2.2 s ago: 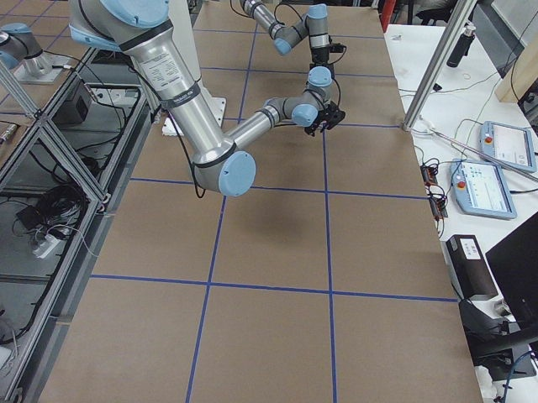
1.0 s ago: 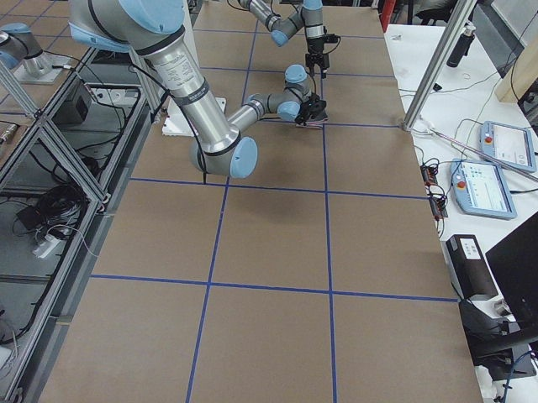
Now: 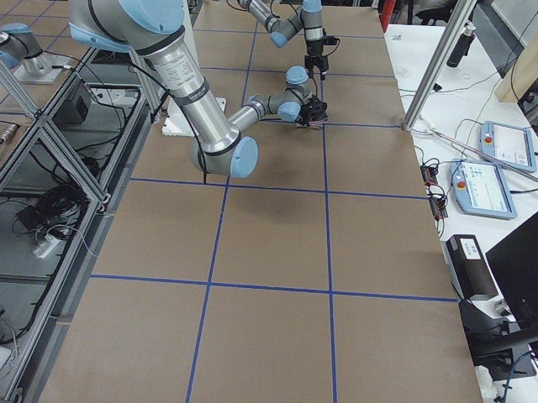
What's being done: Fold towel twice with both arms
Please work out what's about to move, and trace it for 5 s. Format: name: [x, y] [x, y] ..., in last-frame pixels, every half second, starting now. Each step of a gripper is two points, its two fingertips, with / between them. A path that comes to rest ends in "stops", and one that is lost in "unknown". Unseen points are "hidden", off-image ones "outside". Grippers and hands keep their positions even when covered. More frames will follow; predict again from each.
robot's right gripper: [313, 120]/[308, 126] [313, 120]/[308, 125] [311, 122]/[309, 124] [309, 121]/[309, 121] [308, 118]/[308, 118] [307, 118]/[307, 118] [303, 119]/[303, 119] [302, 119]/[301, 120] [304, 117]/[299, 123] [305, 109]/[292, 121] [301, 110]/[288, 118]

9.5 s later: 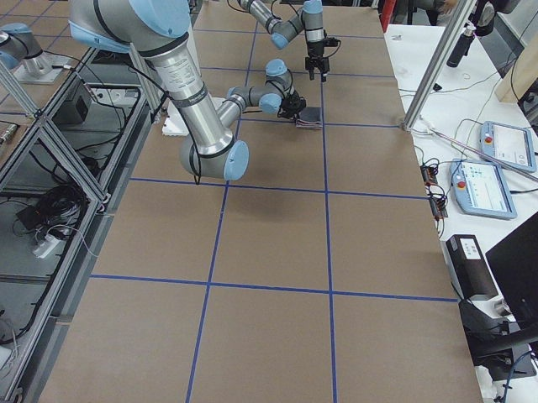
robot's left gripper: [312, 81]/[322, 83] [312, 81]/[322, 83] [312, 81]/[323, 83] [312, 82]/[323, 83] [312, 82]/[323, 83] [312, 82]/[323, 83] [312, 82]/[323, 83] [312, 82]/[323, 83] [313, 81]/[324, 83] [319, 70]/[329, 72] [319, 45]/[322, 51]
robot's right gripper: [298, 118]/[296, 119] [298, 118]/[298, 118] [300, 118]/[300, 118] [301, 118]/[301, 118] [301, 119]/[300, 119] [302, 121]/[302, 121] [304, 123]/[304, 123] [309, 124]/[305, 127] [317, 120]/[303, 131] [325, 130]/[312, 143] [336, 144]/[326, 160]

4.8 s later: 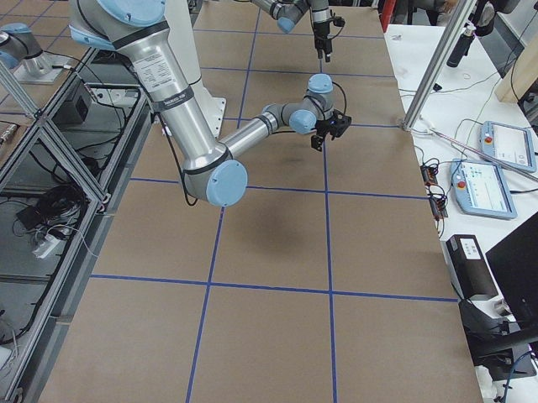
robot's left gripper: [319, 56]/[325, 60] [317, 26]/[315, 34] [309, 7]/[305, 15] [301, 0]/[299, 7] outside/[294, 6] outside/[297, 4] outside/[298, 5] outside/[298, 1] stops
robot's right gripper: [333, 137]/[322, 152] [338, 168]/[332, 188] [330, 210]/[329, 235] [323, 230]/[324, 258] [310, 236]/[310, 264] [303, 240]/[305, 268] [298, 247]/[301, 275] stops

